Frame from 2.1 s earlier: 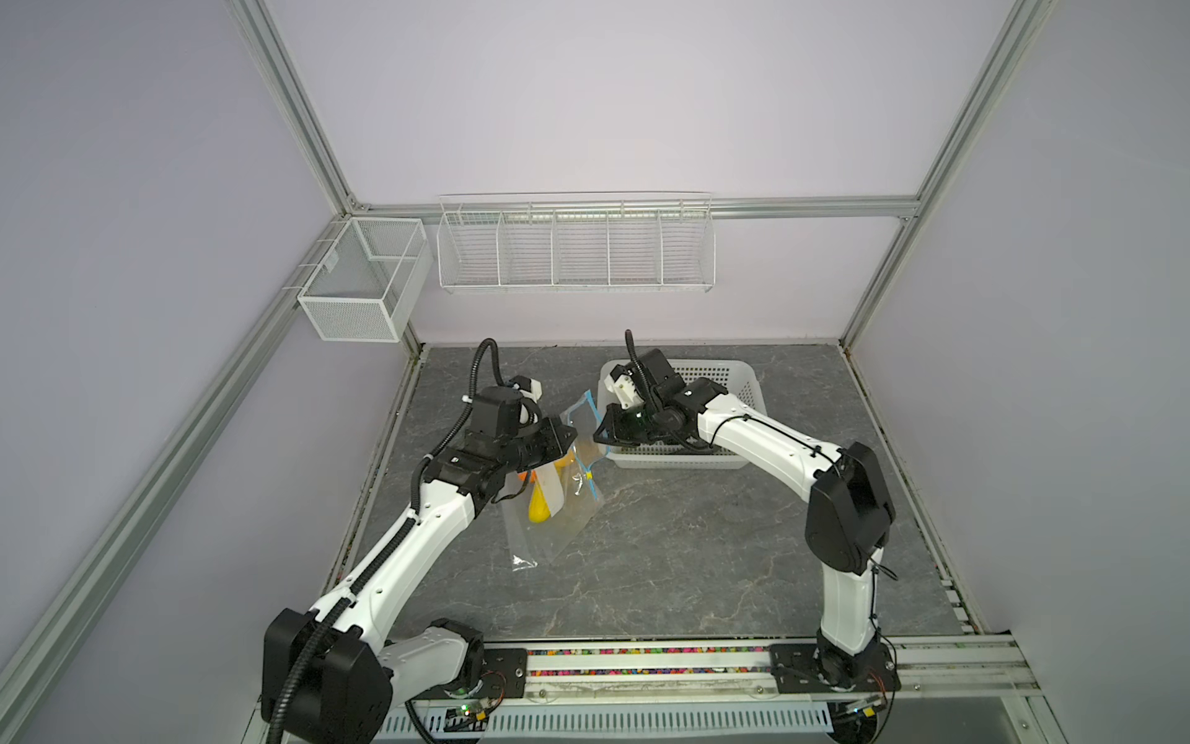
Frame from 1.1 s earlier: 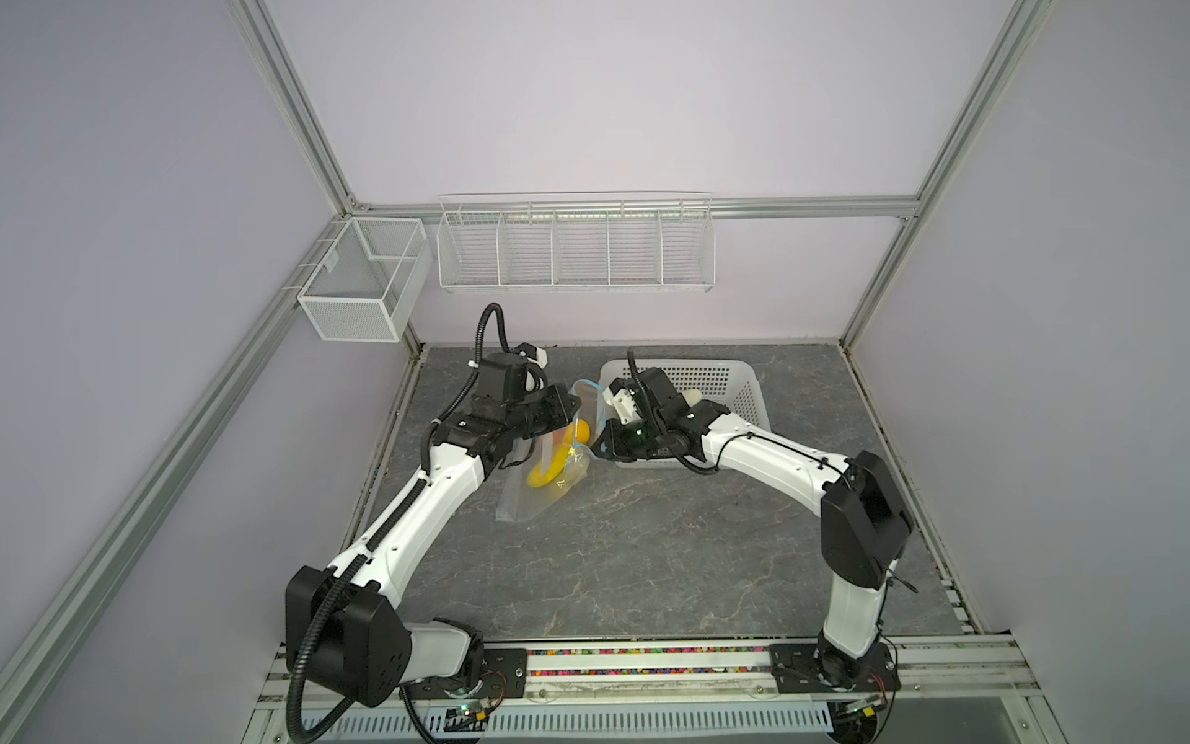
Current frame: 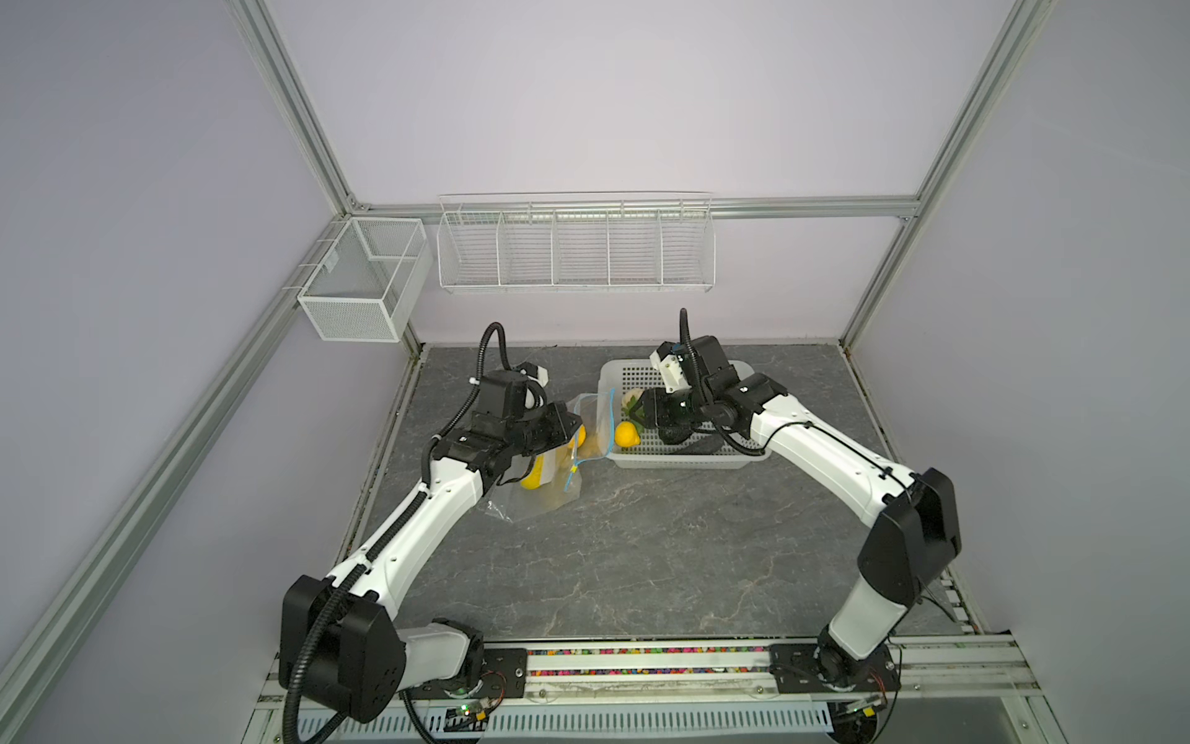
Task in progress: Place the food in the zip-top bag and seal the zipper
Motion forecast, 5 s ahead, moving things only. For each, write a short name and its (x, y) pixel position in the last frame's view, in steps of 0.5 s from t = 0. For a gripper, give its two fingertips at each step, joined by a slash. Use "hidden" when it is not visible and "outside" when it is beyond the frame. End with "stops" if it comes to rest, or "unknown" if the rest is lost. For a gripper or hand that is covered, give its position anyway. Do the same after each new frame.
round yellow-orange fruit: (627, 435) (627, 435) (627, 435) (627, 435) (628, 435) (628, 434) (633, 426) (645, 415) (647, 405) (630, 405) (604, 418)
robot's right gripper: (630, 415)/(649, 415) (631, 426)/(649, 426) (619, 429)/(640, 428) (615, 436)/(637, 433) (616, 441)/(638, 438) (617, 440)/(637, 437) (623, 437)/(642, 434) (637, 427)/(656, 425) (639, 415)/(658, 414) (623, 417)/(638, 415) (592, 429)/(607, 426)

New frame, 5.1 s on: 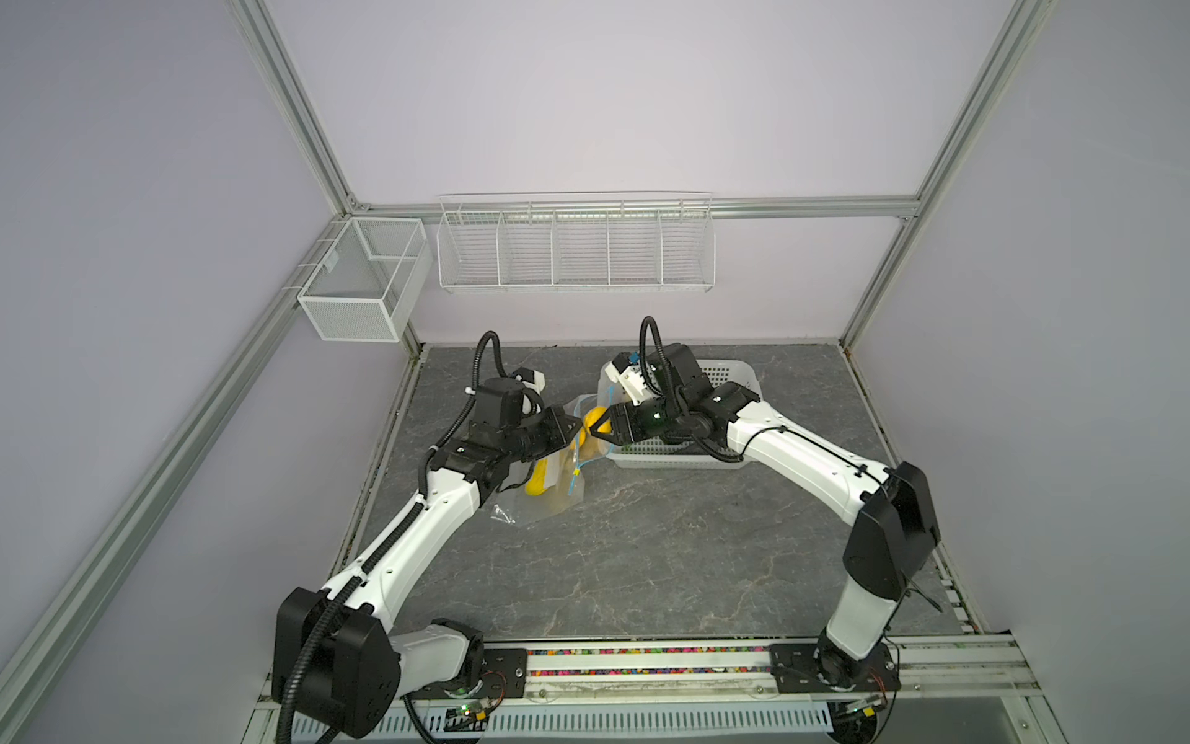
round yellow-orange fruit: (599, 420) (598, 428) (590, 437) (580, 445) stops
robot's right gripper: (592, 432)/(607, 428) (592, 441)/(609, 437) (591, 441)/(611, 436) (590, 439)/(612, 433) (601, 426)/(626, 420) (608, 435)/(626, 440) (598, 439)/(605, 442) (592, 437)/(600, 439) (633, 408)/(651, 411) (676, 399)/(701, 391) (675, 409)/(691, 389)

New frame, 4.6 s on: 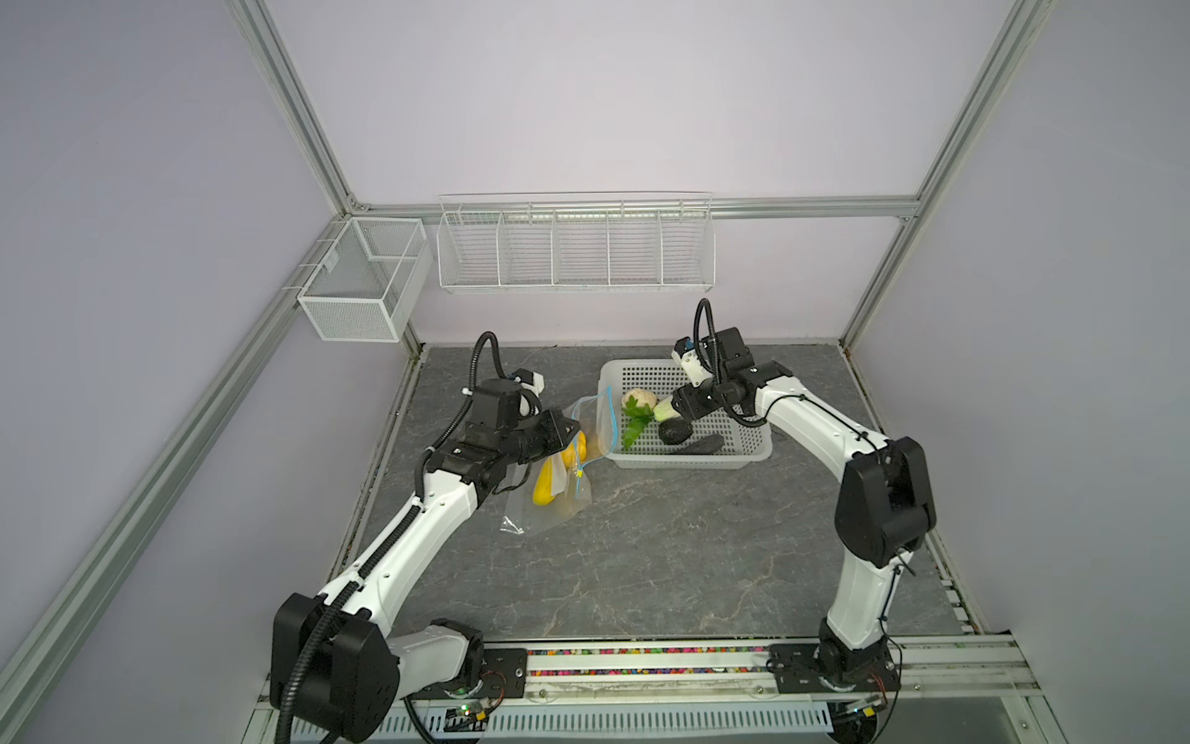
white radish with green leaves: (654, 415) (654, 415) (652, 415) (645, 415) (642, 415) (643, 412) (655, 394) (660, 387) (653, 368) (641, 354) (621, 350)
dark avocado: (675, 432) (675, 432) (672, 434) (662, 440) (651, 441) stops
robot's right gripper: (674, 405)/(697, 393) (677, 407)/(691, 385) (678, 418)/(684, 393) (662, 429)/(665, 403) (650, 427)/(652, 403) (653, 423)/(655, 405) (671, 404)/(675, 386) (671, 404)/(677, 388) (663, 380)/(673, 365) (635, 361)/(648, 351) (610, 348)/(622, 342)

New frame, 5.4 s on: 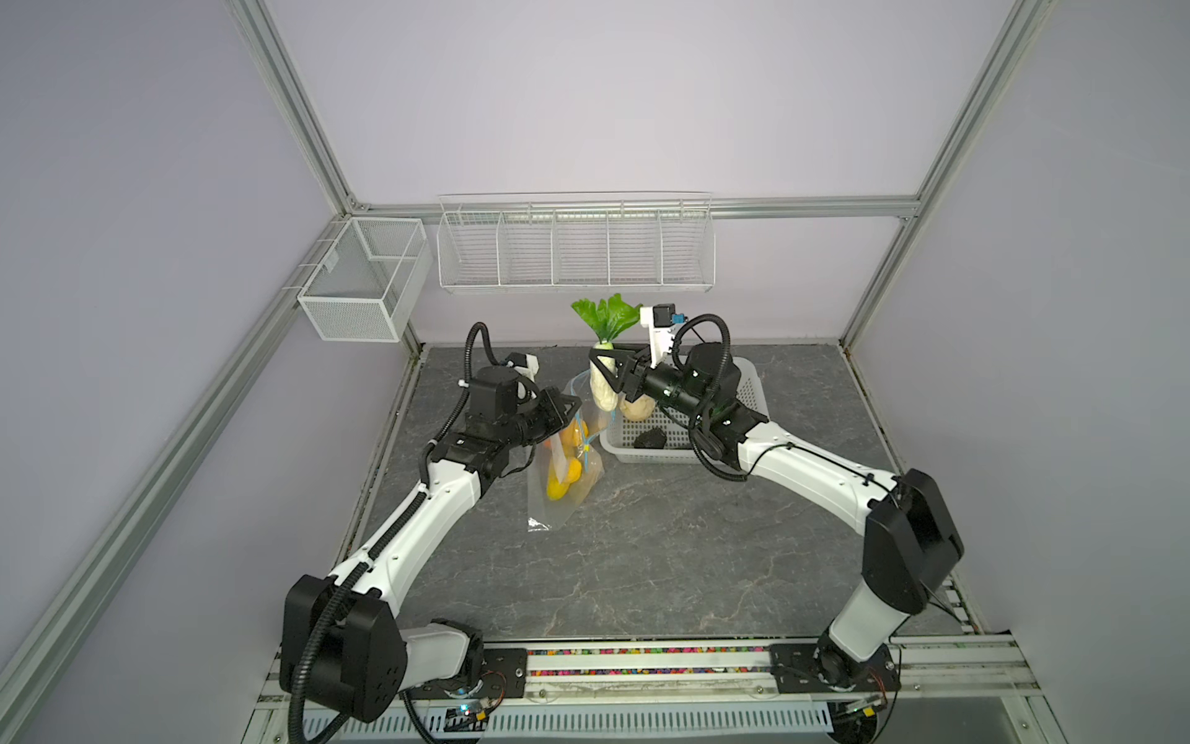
round yellow-orange fruit: (571, 469) (576, 469) (578, 469) (580, 469) (581, 469) (577, 470) (576, 471) (576, 471) (572, 478) (564, 489) (560, 497)
white radish with green leaves: (604, 352) (595, 355) (594, 358) (589, 366) (583, 376) (580, 381) (580, 382) (581, 401) (580, 423) (577, 436) (572, 444)
robot's right gripper: (590, 352)/(601, 347) (582, 354)/(594, 351) (581, 354)/(593, 352) (573, 366)/(585, 364) (568, 373)/(580, 371) (566, 378)/(579, 375) (565, 379)/(579, 376) (562, 383)/(581, 378) (571, 396)/(593, 388) (599, 414)/(625, 408) (590, 433)/(614, 429)

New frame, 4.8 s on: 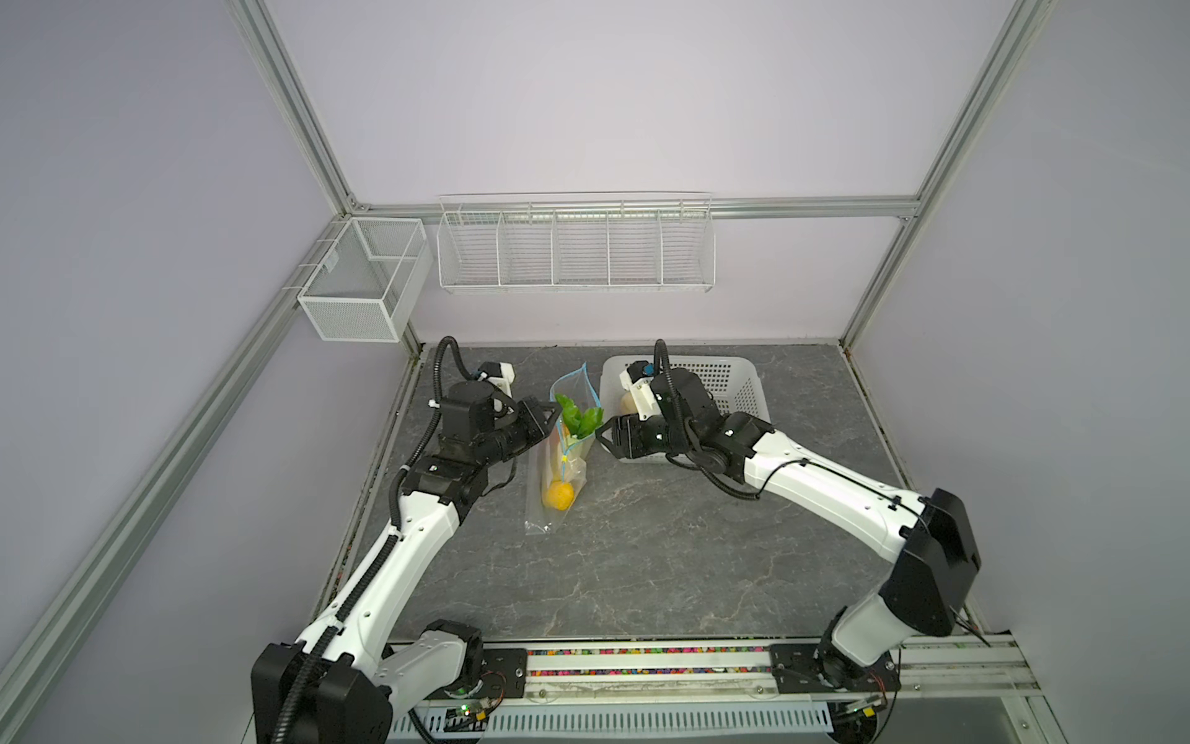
clear zip-top bag: (562, 450) (558, 452) (559, 454) (558, 456) (560, 456) (561, 458) (555, 461) (536, 454) (536, 462) (542, 470) (544, 474)
yellow corn cob: (556, 471) (554, 476) (554, 478) (552, 480) (552, 480) (552, 481) (544, 484) (520, 490) (507, 493) stops
orange-red vegetable: (552, 456) (550, 459) (550, 462) (549, 463) (551, 463) (552, 465) (546, 468) hidden hidden (516, 480) (517, 480)
round yellow-orange fruit: (560, 495) (562, 500) (559, 504) (556, 506) (558, 510) (556, 512) (549, 514) (522, 521) (512, 528) stops
white radish with green leaves: (575, 441) (569, 448) (569, 453) (567, 456) (571, 456) (571, 457) (564, 461) (535, 467) (530, 478) (536, 486) (537, 489)
robot's left gripper: (559, 408)/(559, 408) (558, 413)/(558, 413) (558, 413)/(559, 413) (560, 412)/(560, 412) (561, 417)/(561, 417) (560, 423)/(560, 423) (555, 420)/(556, 420) (520, 400)/(520, 400) (538, 412)/(538, 412) (562, 425)/(562, 425) (567, 427)/(567, 427)
robot's right gripper: (596, 434)/(620, 430) (587, 429)/(611, 426) (578, 420)/(597, 419) (578, 424)/(595, 424) (577, 410)/(593, 410) (584, 407)/(596, 406) (585, 408)/(587, 408) (571, 403)/(572, 402) (575, 432)/(579, 432) (605, 403)/(621, 403) (639, 398)/(664, 390)

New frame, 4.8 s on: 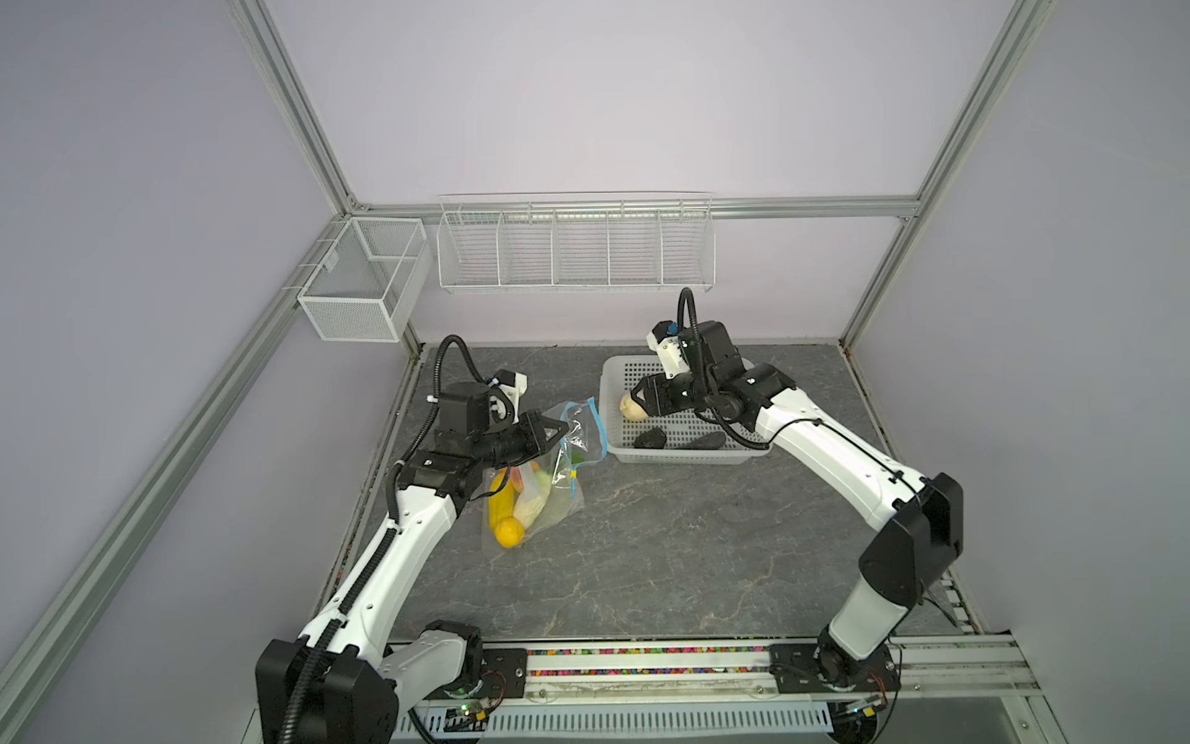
round beige potato: (636, 405) (636, 405) (635, 405) (634, 405) (635, 405) (636, 405) (645, 404) (649, 401) (653, 392) (654, 389) (612, 417)
robot's right gripper: (632, 395)/(653, 390) (632, 415)/(661, 403) (620, 411)/(653, 396) (620, 414)/(651, 400) (623, 412)/(651, 400) (626, 413)/(653, 400) (634, 408)/(662, 397) (636, 410)/(665, 399) (640, 397)/(669, 387) (643, 398)/(673, 388) (600, 430)/(627, 412)

